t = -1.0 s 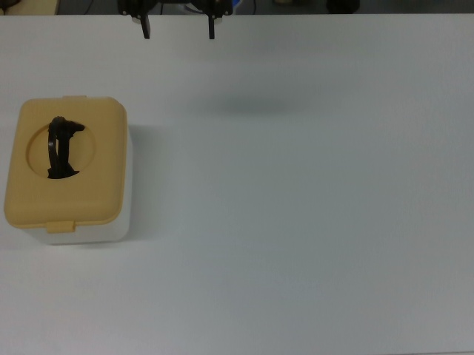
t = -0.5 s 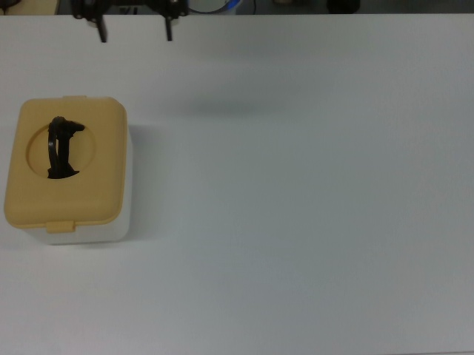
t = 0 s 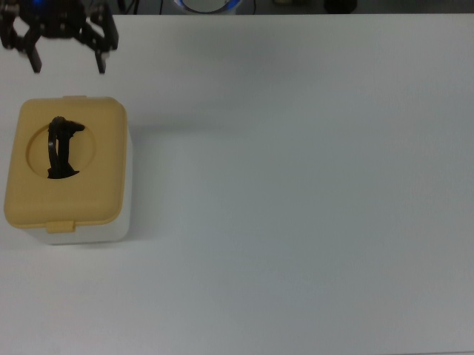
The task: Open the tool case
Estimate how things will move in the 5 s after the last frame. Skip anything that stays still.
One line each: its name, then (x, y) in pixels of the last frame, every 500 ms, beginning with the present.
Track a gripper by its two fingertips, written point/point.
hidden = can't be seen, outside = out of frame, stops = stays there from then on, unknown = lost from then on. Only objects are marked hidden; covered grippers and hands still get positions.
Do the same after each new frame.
yellow lid with black handle: (67, 161) (67, 161) (67, 161) (67, 161) (67, 160) (64, 152) (109, 143) (205, 153) (233, 169) (233, 184) (233, 189)
gripper: (40, 69)/(100, 71) (22, 106)/(79, 110) (25, 137)/(79, 141) (45, 145)/(75, 146) (57, 146)/(61, 146) (52, 140)/(57, 140) (96, 125)/(100, 125) (203, 136)/(207, 135) (232, 158)/(236, 157) (232, 177)/(235, 177) (228, 180)/(238, 179)

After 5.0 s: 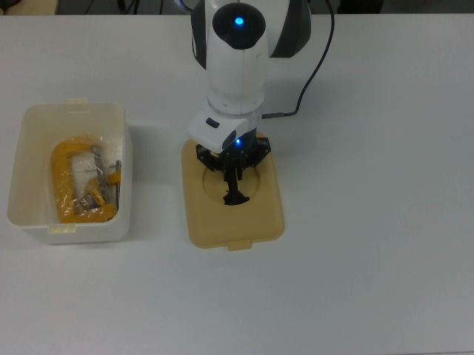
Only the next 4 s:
gripper: (228, 180)/(238, 179) (194, 156)/(233, 155) (169, 73)/(225, 74) (161, 24)/(220, 27) (148, 26)/(206, 27) (148, 26)/(206, 27) (156, 27)/(214, 29) stops

